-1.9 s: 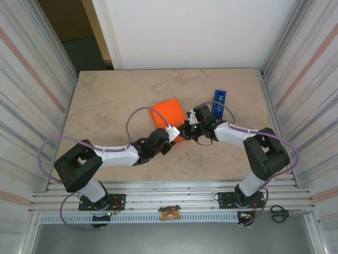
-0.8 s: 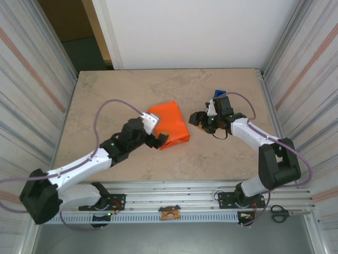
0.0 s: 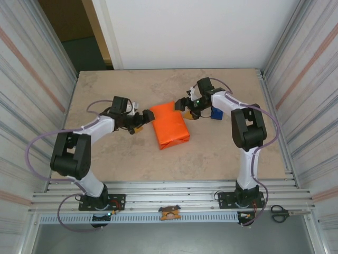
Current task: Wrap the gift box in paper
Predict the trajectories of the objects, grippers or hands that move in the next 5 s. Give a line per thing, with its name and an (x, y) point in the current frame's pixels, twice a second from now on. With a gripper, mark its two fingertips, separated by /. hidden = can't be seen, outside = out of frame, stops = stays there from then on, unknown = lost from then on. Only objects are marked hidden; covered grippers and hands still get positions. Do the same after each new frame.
orange paper-wrapped gift box: (168, 125) (168, 125) (169, 123) (170, 126) (170, 130) (170, 131) stops
robot's left gripper: (143, 127)/(155, 119) (152, 128)/(161, 120) (153, 119)/(162, 112) (153, 121)/(162, 116) (154, 130)/(165, 129) (152, 129)/(166, 131) (152, 129)/(165, 131) (152, 130)/(165, 131) (152, 129)/(164, 130) stops
robot's right gripper: (174, 111)/(183, 116) (171, 113)/(179, 118) (175, 110)/(182, 115) (176, 116)/(184, 120) (176, 130)/(187, 130) (177, 129)/(188, 129) (177, 127)/(190, 124) (174, 124)/(186, 118) (176, 125)/(187, 121) (176, 127)/(189, 122) (173, 126)/(188, 121)

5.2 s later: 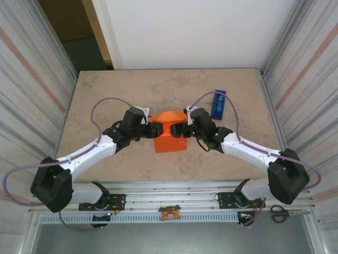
robot's right gripper: (173, 127)/(187, 123) (174, 127)/(185, 124) (174, 127)/(186, 124) (174, 127)/(187, 124) (184, 124)/(195, 121) (184, 124)/(190, 121) (185, 123)/(188, 122) (186, 123)/(186, 123) (186, 121)/(186, 120) (185, 117)/(186, 117) (181, 116)/(190, 113)

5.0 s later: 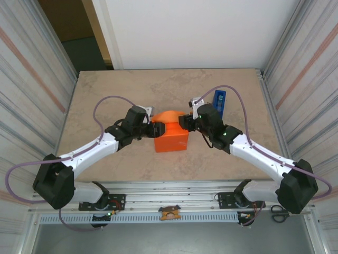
robot's left gripper: (155, 128)/(164, 128) (155, 128)/(164, 128) (151, 127)/(160, 128) (152, 125)/(157, 125) (154, 126)/(156, 126) (155, 126)/(155, 126) (152, 123)/(157, 123) (151, 121)/(157, 121) (147, 120)/(163, 121) (150, 126)/(165, 128) (152, 128)/(165, 128)
robot's right gripper: (181, 116)/(190, 113) (180, 125)/(190, 122) (180, 124)/(189, 122) (181, 125)/(189, 123) (181, 125)/(189, 123) (181, 125)/(189, 123) (181, 125)/(188, 123) (181, 125)/(188, 123) (181, 125)/(188, 123) (181, 125)/(188, 123) (192, 112)/(201, 111)

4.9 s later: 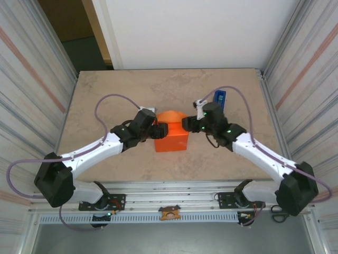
robot's left gripper: (151, 128)/(165, 128) (152, 128)/(165, 128) (152, 128)/(165, 128) (152, 128)/(165, 128) (151, 128)/(165, 128) (147, 126)/(165, 127) (158, 119)/(160, 119) (173, 123)/(174, 123) (175, 126)/(175, 126) stops
robot's right gripper: (183, 120)/(193, 118) (193, 117)/(199, 117) (184, 121)/(190, 122) (182, 124)/(188, 124) (178, 125)/(185, 126) (178, 125)/(185, 126) (178, 125)/(185, 126) (178, 125)/(185, 126) (178, 125)/(185, 126) (179, 120)/(186, 119) (176, 122)/(179, 116)

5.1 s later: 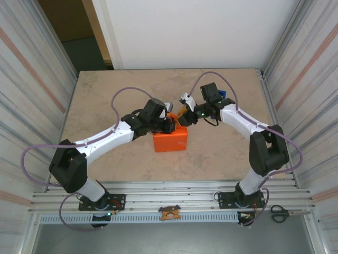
robot's left gripper: (174, 127)/(175, 127) (174, 127)/(175, 127) (175, 127)/(175, 127) (175, 126)/(175, 126) (175, 127)/(175, 127) (172, 126)/(175, 126) (138, 121)/(143, 120) (145, 127)/(151, 124) (149, 129)/(156, 127) (147, 127)/(154, 124) (152, 129)/(158, 127)
robot's right gripper: (175, 120)/(178, 115) (174, 120)/(174, 119) (171, 117)/(171, 115) (171, 115)/(172, 110) (181, 121)/(185, 114) (180, 124)/(184, 118) stops

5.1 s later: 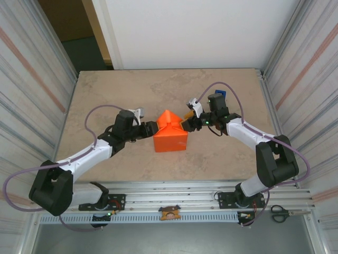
robot's right gripper: (180, 124)/(184, 118) (173, 125)/(178, 118) (163, 116)/(167, 107) (161, 119)/(162, 115) (162, 117)/(162, 117) (169, 108)/(174, 99) (185, 117)/(192, 111) (180, 128)/(184, 122) (176, 121)/(179, 113) (170, 119)/(171, 113) (167, 120)/(167, 114)

